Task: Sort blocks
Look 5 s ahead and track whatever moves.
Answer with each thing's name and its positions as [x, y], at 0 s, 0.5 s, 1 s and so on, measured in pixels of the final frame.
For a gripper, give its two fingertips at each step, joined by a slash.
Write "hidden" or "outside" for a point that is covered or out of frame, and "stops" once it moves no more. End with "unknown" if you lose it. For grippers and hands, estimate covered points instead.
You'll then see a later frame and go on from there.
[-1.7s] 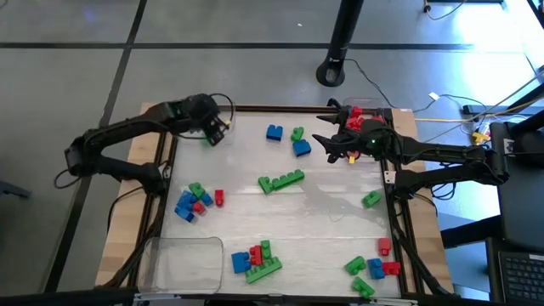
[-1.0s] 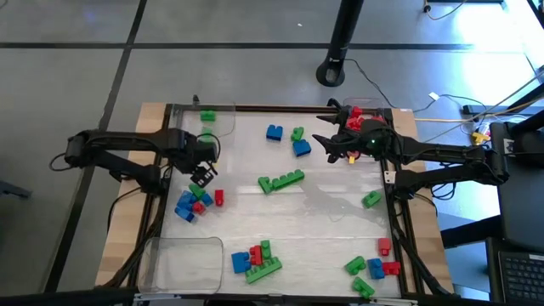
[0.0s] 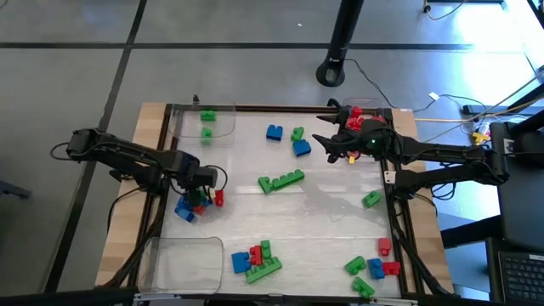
small green block: [196, 196] hidden hidden hidden hidden [218, 189] hidden hidden hidden hidden hidden
tall red block: [219, 197] [219, 198] [218, 200] [266, 204] [291, 227] stops
square blue block: [184, 203] [181, 197] [177, 190] stops
robot's left gripper: [195, 183]/[196, 194] [196, 184]/[196, 196] [200, 184]/[200, 195] [205, 185]/[206, 191] [203, 185]/[203, 186] [222, 171]/[225, 179] [219, 175]/[223, 186] [219, 177]/[222, 187] [220, 178]/[222, 185] [228, 144]/[231, 153] [208, 107]/[215, 114]

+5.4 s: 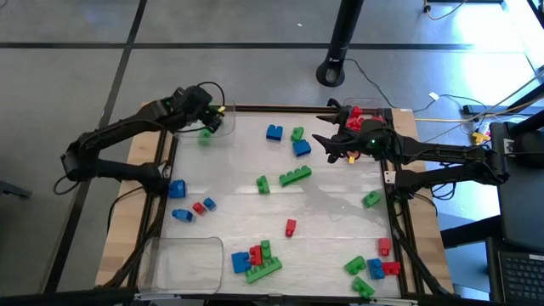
robot's left gripper: [202, 102]/[212, 111] [237, 130]/[242, 141] [259, 163]/[260, 176] [268, 171]/[264, 184] [268, 173]/[264, 185] [265, 172]/[261, 184] [263, 172]/[261, 185] [263, 176]/[262, 184] [261, 178]/[261, 180] [266, 176]/[266, 177] [270, 184]/[270, 193]

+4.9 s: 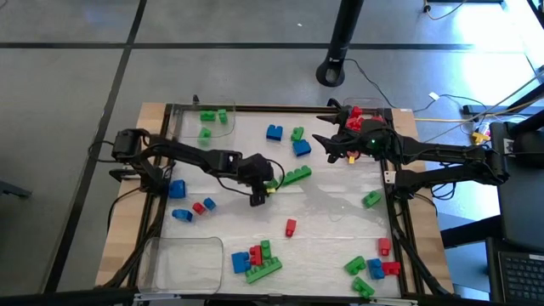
rounded green block: [270, 183] [270, 185] [271, 185] [269, 172] [244, 130] [227, 109] [224, 114] [224, 115] hidden [223, 132] [223, 132]
robot's left gripper: [271, 182]/[271, 190] [268, 188]/[269, 197] [268, 190]/[268, 193] [267, 181]/[267, 182] [244, 134]/[245, 134] [217, 107]/[218, 108] [214, 110]/[215, 111] [216, 108]/[223, 114] [261, 137]/[265, 146] [288, 164]/[290, 174] [290, 173]/[293, 182]

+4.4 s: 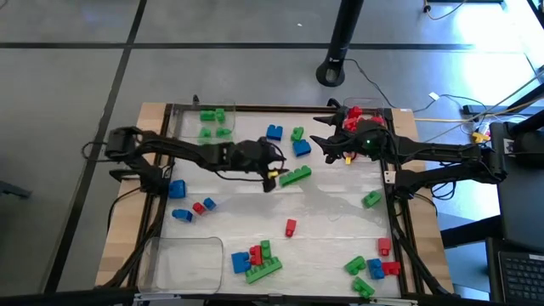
long green block: [295, 176] [295, 176] [296, 177] [296, 176] [296, 175] [297, 174] [292, 164] [273, 144] [246, 124] [218, 109] [213, 117]
robot's left gripper: [286, 160]/[288, 170] [291, 173]/[293, 182] [288, 174]/[290, 182] [287, 175]/[289, 183] [288, 177]/[288, 179] [287, 176]/[288, 179] [285, 167]/[286, 170] [267, 149]/[268, 152] [236, 128]/[238, 131] [212, 116]/[215, 118] [204, 113]/[211, 117]

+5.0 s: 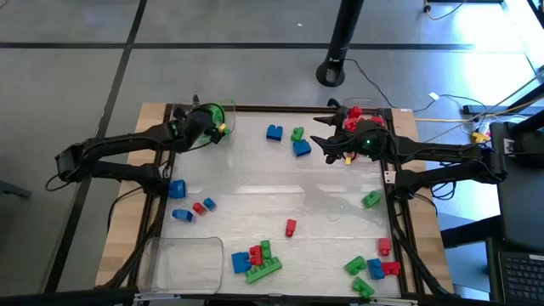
robot's left gripper: [204, 113]/[211, 117] [229, 121]/[236, 128] [255, 165]/[257, 175] [268, 190]/[268, 200] [276, 218]/[276, 229] [268, 231]/[269, 242] [267, 237]/[267, 248] [267, 231]/[266, 242] [269, 229]/[268, 237] [269, 228]/[268, 233] [256, 193]/[256, 199]

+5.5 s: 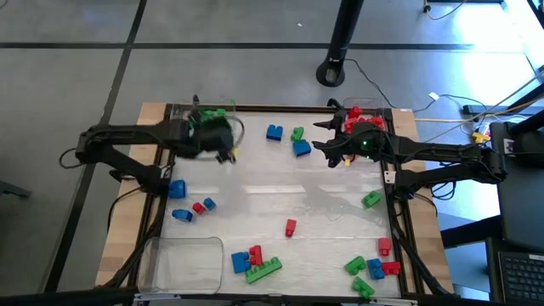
robot's left gripper: [220, 126]/[224, 131] [200, 108]/[208, 114] [199, 109]/[209, 114] [200, 104]/[210, 108] [226, 117]/[234, 125] [261, 183]/[263, 195] [272, 229]/[272, 241] [274, 255]/[276, 268] [271, 260]/[274, 272] [270, 257]/[273, 268] [272, 257]/[274, 266]
robot's right gripper: [312, 142]/[314, 124] [312, 142]/[314, 124] [313, 143]/[314, 125] [313, 143]/[314, 125] [313, 143]/[314, 125] [313, 145]/[314, 127] [315, 148]/[316, 130] [316, 165]/[315, 146] [316, 179]/[314, 160] [313, 184]/[311, 165] [313, 183]/[311, 165]

